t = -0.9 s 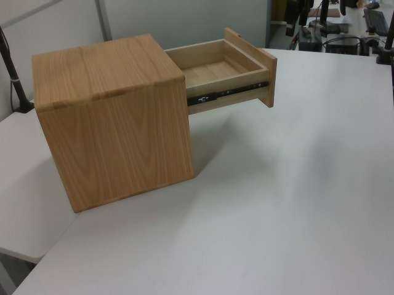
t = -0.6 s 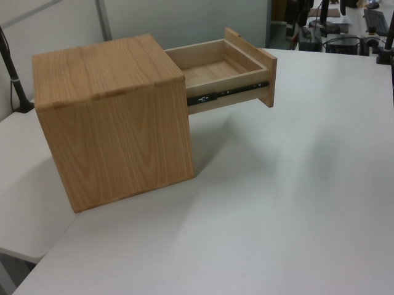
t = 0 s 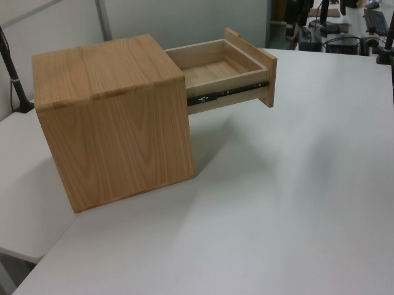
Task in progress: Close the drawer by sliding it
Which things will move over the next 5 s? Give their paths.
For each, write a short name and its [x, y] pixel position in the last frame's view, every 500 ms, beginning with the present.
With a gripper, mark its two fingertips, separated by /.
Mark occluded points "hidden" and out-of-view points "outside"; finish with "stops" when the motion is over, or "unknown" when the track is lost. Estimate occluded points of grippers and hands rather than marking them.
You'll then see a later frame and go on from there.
wooden drawer: [219, 73] [219, 73] [219, 73] [219, 73] [218, 74] [198, 78] [170, 84] [147, 89] hidden hidden hidden
gripper: [302, 26]/[290, 36] [299, 24]/[296, 36] [289, 38]/[294, 48] [272, 57]/[272, 57] [262, 66]/[262, 66] [242, 65]/[242, 65] [214, 67]/[214, 67] [192, 73]/[192, 73] [179, 75]/[179, 75] [182, 74]/[182, 74] [231, 55]/[231, 55]

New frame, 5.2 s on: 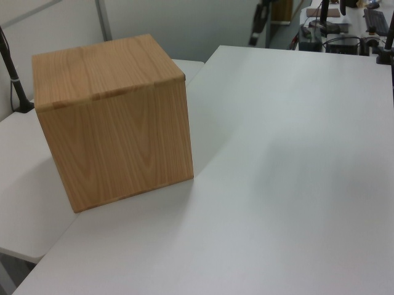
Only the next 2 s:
gripper: [253, 45]/[253, 45] [300, 26]/[300, 26] [301, 40]/[301, 40] [300, 44]/[300, 45] [305, 34]/[300, 43]

